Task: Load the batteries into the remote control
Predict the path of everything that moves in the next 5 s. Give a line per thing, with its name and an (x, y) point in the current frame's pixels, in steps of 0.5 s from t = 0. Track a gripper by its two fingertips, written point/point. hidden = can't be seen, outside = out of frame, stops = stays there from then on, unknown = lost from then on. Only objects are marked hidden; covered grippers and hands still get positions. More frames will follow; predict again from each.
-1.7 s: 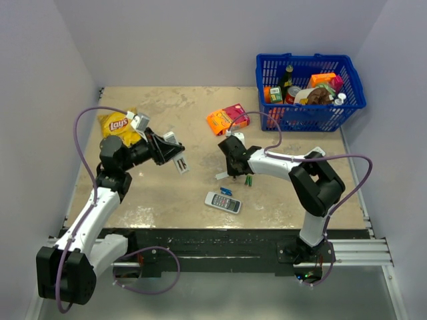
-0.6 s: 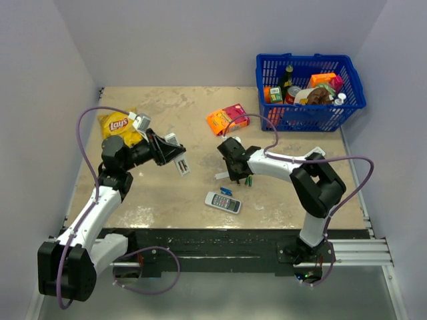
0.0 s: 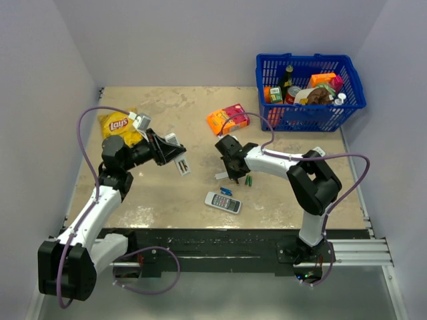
robot's left gripper: (183, 146)/(185, 148) (183, 147)/(185, 149) (180, 157)/(182, 156) (178, 149)/(180, 148) (177, 146)/(178, 145) (176, 145)/(177, 144) (175, 145)/(177, 145) (174, 146)/(175, 145) stops
robot's right gripper: (235, 177)/(236, 177) (223, 163)/(223, 162) (196, 149)/(196, 148) (183, 153)/(183, 153) (180, 152)/(180, 152) (179, 155)/(179, 154) (179, 157)/(179, 156) (178, 158)/(179, 157) stops

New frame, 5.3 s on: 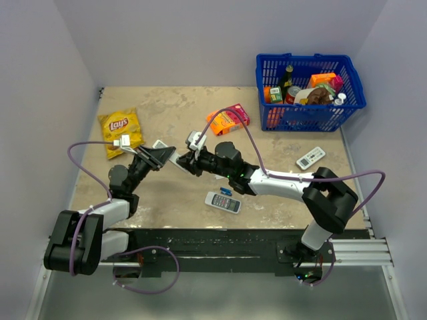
robot's right gripper: (177, 161)/(179, 158) (176, 163)/(178, 160) (175, 166)/(177, 161) (174, 170)/(178, 160) (172, 175)/(179, 159) (176, 164)/(187, 145) (180, 159)/(196, 149) (179, 159)/(194, 156) (180, 157)/(194, 156) (180, 159)/(193, 158) (180, 160)/(193, 159)

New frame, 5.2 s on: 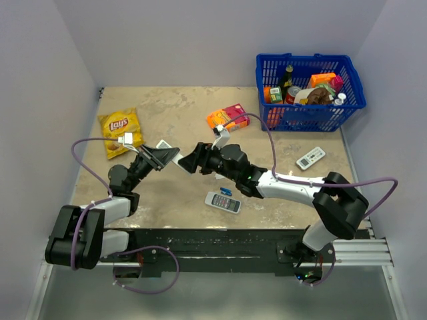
robot's right gripper: (180, 161)/(192, 159) (179, 159)/(194, 157) (186, 158)/(196, 149) (182, 167)/(189, 157) (179, 164)/(186, 155) stops

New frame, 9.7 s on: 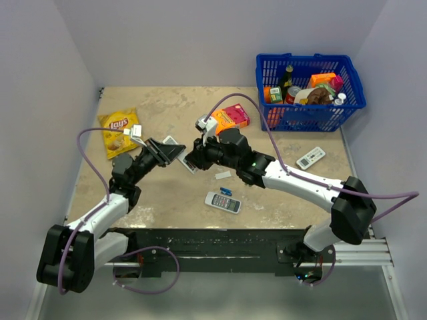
white remote with open battery compartment: (181, 155) (180, 153) (177, 153) (174, 152) (172, 152) (171, 152) (170, 153) (168, 152) (164, 153) (162, 155) (161, 156)
robot's left gripper: (182, 146)/(184, 146) (182, 145)/(184, 144) (179, 143)/(181, 143) (171, 142)/(174, 142) (170, 143)/(173, 143) (170, 143)/(173, 142) (169, 143)/(172, 143) (167, 143)/(170, 142) (162, 145)/(165, 144) (160, 147)/(163, 145) (156, 147)/(159, 146)
robot's right gripper: (186, 157)/(188, 155) (185, 157)/(187, 155) (184, 155)/(187, 153) (183, 152)/(187, 151) (178, 156)/(182, 155) (176, 156)/(180, 155) (176, 156)/(179, 155) (174, 155)/(176, 154) (171, 157)/(173, 156) (170, 158)/(171, 158) (174, 164)/(175, 164)

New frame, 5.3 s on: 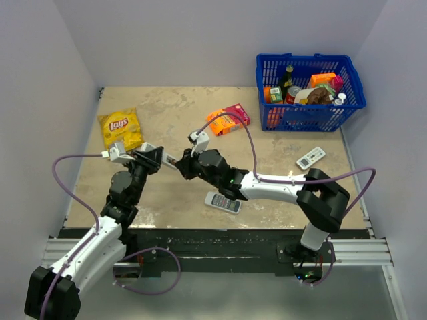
white remote with open battery compartment: (161, 156) (166, 158) (171, 159) (176, 171) (176, 174) (174, 173) stops
black battery: (171, 161) (176, 164) (180, 167) (183, 180) (183, 183) (182, 181) stops
robot's left gripper: (158, 148)/(161, 146) (164, 145)/(167, 144) (169, 149)/(173, 149) (177, 162)/(181, 162) (176, 165)/(180, 166) (174, 164)/(178, 165) stops
robot's right gripper: (175, 165)/(176, 164) (184, 166)/(187, 165) (214, 159)/(224, 155) (241, 168)/(250, 166) (237, 169)/(242, 167) (240, 172)/(241, 171) (237, 175)/(243, 174) (230, 180)/(236, 178) (229, 167)/(237, 160) (241, 161)/(244, 148) (243, 171)/(242, 156)

